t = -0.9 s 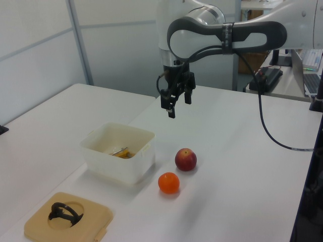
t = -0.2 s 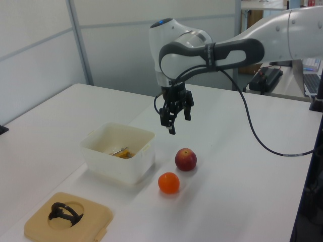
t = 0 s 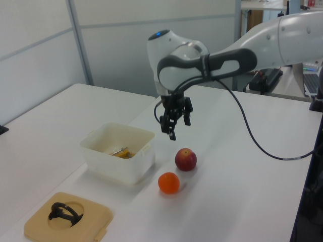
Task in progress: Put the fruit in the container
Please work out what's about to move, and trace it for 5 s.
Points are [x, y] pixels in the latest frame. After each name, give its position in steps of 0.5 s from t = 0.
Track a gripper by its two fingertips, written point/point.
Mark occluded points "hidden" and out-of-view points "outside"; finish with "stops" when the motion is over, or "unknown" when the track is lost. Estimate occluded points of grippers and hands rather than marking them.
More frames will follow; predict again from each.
red apple: [186, 160] [186, 160] [186, 160] [185, 149] [162, 117] [127, 120] [119, 142] [111, 149] stops
gripper: [187, 126]/[174, 139] [190, 141]/[179, 156] [193, 149]/[183, 164] [190, 147]/[180, 162] [173, 106]/[160, 118] [128, 118]/[112, 126] [136, 119]/[117, 126] [167, 132]/[154, 145] [173, 168]/[165, 185] [175, 170]/[167, 188] [174, 178]/[166, 193]

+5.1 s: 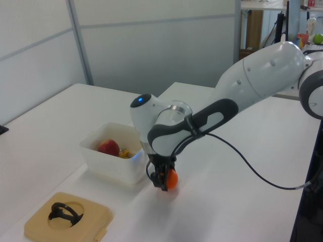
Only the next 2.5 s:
orange: [168, 179] [143, 126] [126, 140] [124, 153] stops
gripper: [172, 174]/[165, 189] [149, 123]/[137, 135] [132, 134]/[117, 146] [147, 125]/[130, 139] [180, 118]/[162, 132] [192, 107]/[176, 121]

